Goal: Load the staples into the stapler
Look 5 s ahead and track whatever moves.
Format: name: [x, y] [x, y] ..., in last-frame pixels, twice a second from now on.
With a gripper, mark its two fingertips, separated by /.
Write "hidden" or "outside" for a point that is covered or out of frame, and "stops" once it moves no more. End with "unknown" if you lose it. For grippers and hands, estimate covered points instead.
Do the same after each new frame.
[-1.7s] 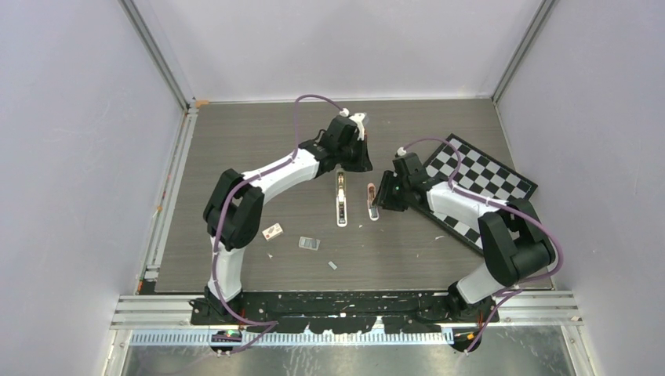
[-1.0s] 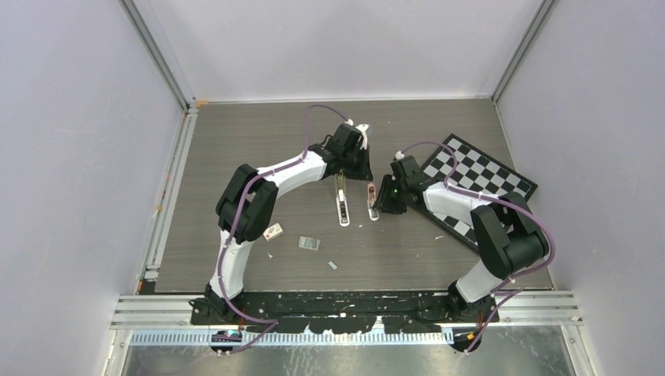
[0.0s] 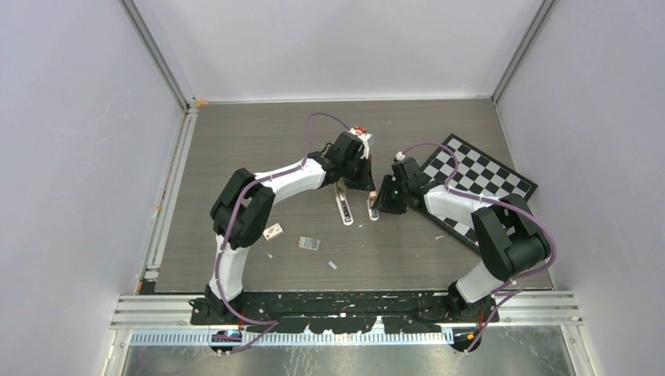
robot's left gripper: [374, 189]/[375, 189] [375, 193]/[376, 193] [374, 195]/[375, 196] [367, 206]/[369, 207] [367, 209]/[368, 209] [363, 203]/[368, 204] [326, 176]/[355, 184] [275, 192]/[304, 194] [275, 210]/[298, 211] [277, 212]/[297, 212] [280, 214]/[296, 213]
robot's right gripper: [375, 207]/[381, 209] [380, 205]/[388, 208] [380, 204]/[388, 206] [376, 210]/[383, 212] [374, 209]/[378, 210] [380, 207]/[388, 210] [365, 219]/[380, 219] [334, 259]/[348, 252] [326, 267]/[337, 260] [330, 269]/[338, 263] [331, 267]/[335, 265]

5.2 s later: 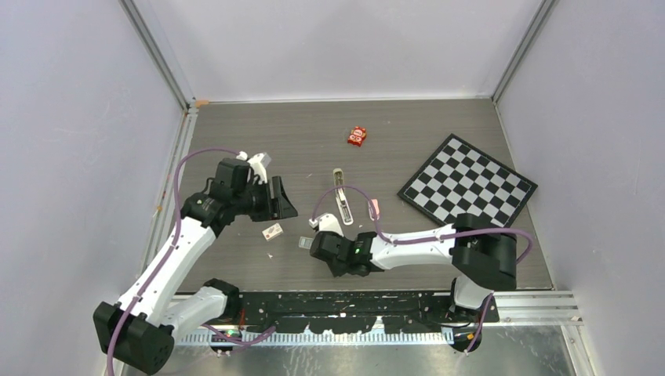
silver staple strip: hidden hidden [332, 212] [320, 208] [315, 208] [314, 207] [313, 207] [312, 207] [309, 207] [301, 210] [293, 215]
robot's left gripper: [281, 214]/[296, 212] [299, 209]/[310, 206] [314, 204]/[317, 199] [313, 200]/[312, 199] [315, 199]/[312, 197] [315, 200]/[313, 199] [315, 203]/[313, 201] [313, 201]/[312, 200] [312, 204]/[312, 203] [298, 202]/[301, 202] [292, 207]/[295, 207]
robot's right gripper: [333, 264]/[337, 262] [339, 232]/[344, 231] [332, 217]/[336, 217] [320, 213]/[322, 212] [315, 213]/[318, 212] [312, 212]/[315, 211] [311, 210]/[313, 209] [310, 209]/[313, 209] [316, 214]/[325, 214] [354, 206]/[372, 206] [358, 210]/[361, 210]

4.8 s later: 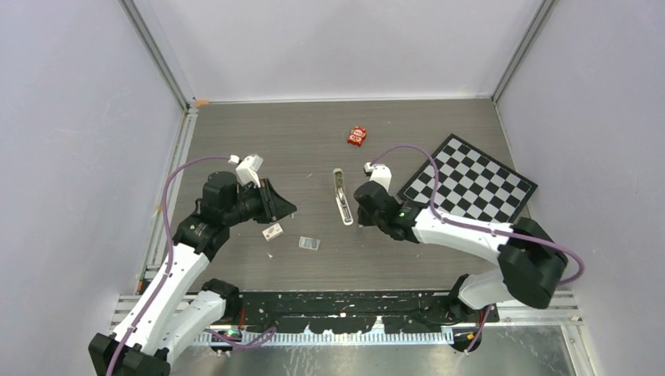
silver staple strip: [293, 215] [294, 214] [298, 215] [308, 218] hidden hidden hidden hidden hidden hidden hidden
robot's left gripper: [292, 207]/[295, 207] [293, 204]/[296, 204] [296, 207]/[299, 207] [315, 209]/[318, 210] [338, 204]/[342, 205] [341, 203]/[345, 204] [338, 202]/[341, 203] [339, 204]/[343, 205] stops
robot's right gripper: [360, 211]/[364, 211] [354, 210]/[358, 209] [347, 213]/[351, 213] [348, 217]/[353, 217] [360, 220]/[387, 220] [385, 222]/[413, 227] [390, 224]/[418, 228] stops

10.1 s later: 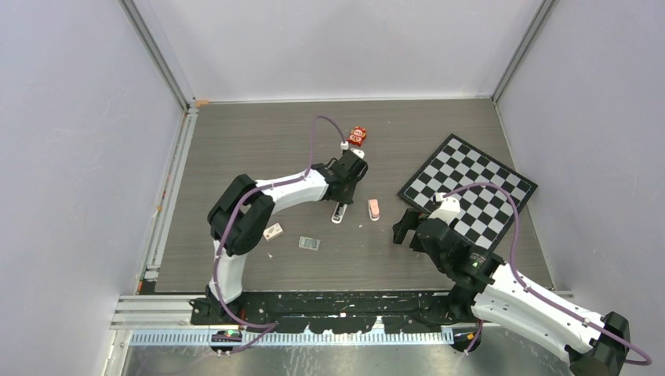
robot's right gripper: [395, 227]/[423, 232] [391, 228]/[419, 233] [368, 220]/[383, 223] [345, 210]/[357, 212] [341, 213]/[350, 215] [342, 213]/[348, 214] [344, 213]/[348, 213] [343, 213]/[350, 214] [344, 214]/[349, 215] [344, 213]/[348, 214] [350, 216]/[354, 217]

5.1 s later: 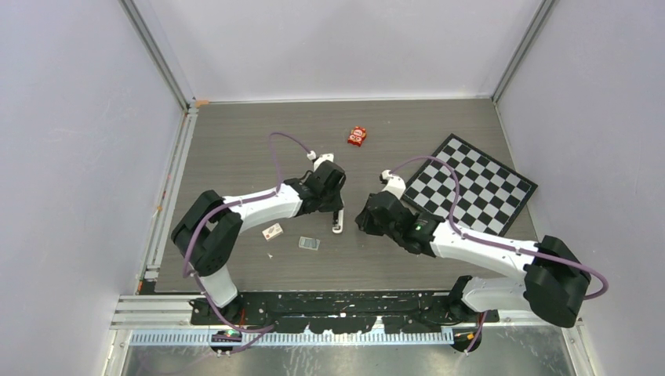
robot's left gripper: [335, 204]/[340, 204] [334, 208]/[343, 207] [333, 205]/[350, 203] [310, 199]/[336, 198] [264, 201]/[297, 207] [238, 204]/[273, 214] stops
robot's right gripper: [358, 219]/[363, 220] [383, 239]/[388, 239] [382, 245]/[389, 246] [383, 244]/[388, 245] [374, 241]/[379, 241] [340, 227]/[345, 227] [332, 221]/[337, 221] stops

